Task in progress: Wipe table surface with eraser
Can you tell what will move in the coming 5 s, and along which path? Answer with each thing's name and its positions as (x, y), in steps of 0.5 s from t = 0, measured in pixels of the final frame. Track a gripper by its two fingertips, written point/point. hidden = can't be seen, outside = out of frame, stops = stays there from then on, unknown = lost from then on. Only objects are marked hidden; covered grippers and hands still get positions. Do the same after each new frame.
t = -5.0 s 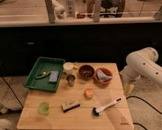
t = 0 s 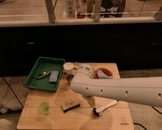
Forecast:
robot's right gripper: (92, 105)/(84, 87) (88, 106)/(80, 88) (86, 107)/(77, 89) (83, 107)/(74, 90) (81, 108)/(72, 91) (79, 109)/(71, 92) (78, 111)/(71, 94) (78, 112)/(71, 96) (78, 113)/(71, 96) (78, 113)/(71, 96) (77, 111)/(71, 98)

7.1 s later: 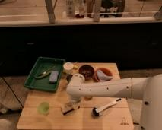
wooden eraser with black felt: (70, 108) (70, 108) (71, 107) (72, 106) (71, 109) (70, 112) (73, 110) (72, 105) (64, 107) (66, 106) (71, 104)
robot's right gripper: (73, 106)/(72, 104) (73, 106)/(73, 104) (73, 105)/(73, 104) (74, 103)/(73, 102) (70, 99)/(69, 98) (67, 107)/(66, 106) (77, 105)/(76, 104) (75, 99)/(75, 98) (64, 103)/(63, 102) (68, 103)/(67, 102) (78, 101)/(77, 100)

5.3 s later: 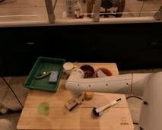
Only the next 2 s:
wooden eraser with black felt: (74, 103) (63, 105) (68, 111) (70, 110) (70, 106)
robot's right gripper: (75, 99)/(75, 98) (62, 99)/(62, 98) (69, 106)/(68, 105) (76, 104)/(75, 104) (72, 100)/(72, 99)

